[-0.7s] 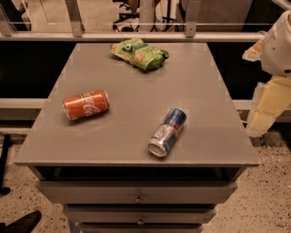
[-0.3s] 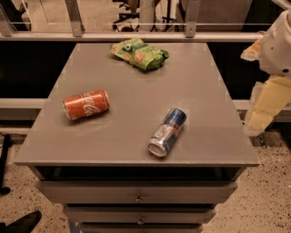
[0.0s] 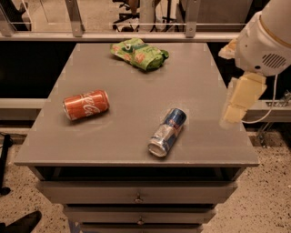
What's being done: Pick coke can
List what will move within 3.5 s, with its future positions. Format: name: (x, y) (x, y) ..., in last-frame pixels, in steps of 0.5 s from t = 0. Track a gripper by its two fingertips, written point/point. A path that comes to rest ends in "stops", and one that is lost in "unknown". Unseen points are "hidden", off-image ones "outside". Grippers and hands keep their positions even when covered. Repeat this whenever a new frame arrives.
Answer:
red coke can: (86, 105) (86, 105) (86, 105) (86, 105) (86, 105) (86, 105) (85, 104) (86, 99)
robot gripper: (226, 125)/(220, 54) (164, 117)/(163, 54) (118, 115)/(122, 57) (100, 119)/(104, 62) (92, 125)/(97, 69) (89, 126)/(95, 80) (89, 119)/(92, 93) (92, 113)/(94, 89)

